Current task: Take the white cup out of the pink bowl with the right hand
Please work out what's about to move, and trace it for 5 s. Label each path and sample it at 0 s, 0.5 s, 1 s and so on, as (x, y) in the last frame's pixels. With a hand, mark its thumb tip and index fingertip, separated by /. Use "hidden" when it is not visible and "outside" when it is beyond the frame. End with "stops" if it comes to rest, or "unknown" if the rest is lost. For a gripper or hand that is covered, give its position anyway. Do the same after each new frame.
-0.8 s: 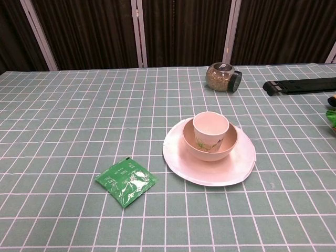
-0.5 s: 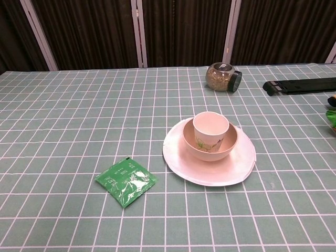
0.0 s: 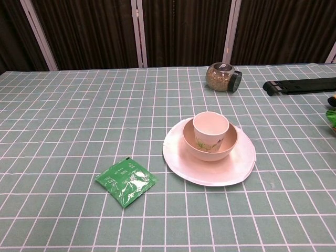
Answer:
white paper cup with green floral print: (211, 132) (211, 132) (211, 132) (211, 132) (211, 132) (215, 122) (243, 95) (289, 96) (307, 120) (309, 124) (307, 123)
right five-fingered robot hand: outside (268, 127)/(259, 103) (251, 129)/(245, 108) (228, 135)/(225, 118) (220, 138)/(219, 128) (223, 129)/(223, 123) (250, 105)/(252, 98) (296, 105)/(298, 98) (311, 131)/(313, 124) outside outside

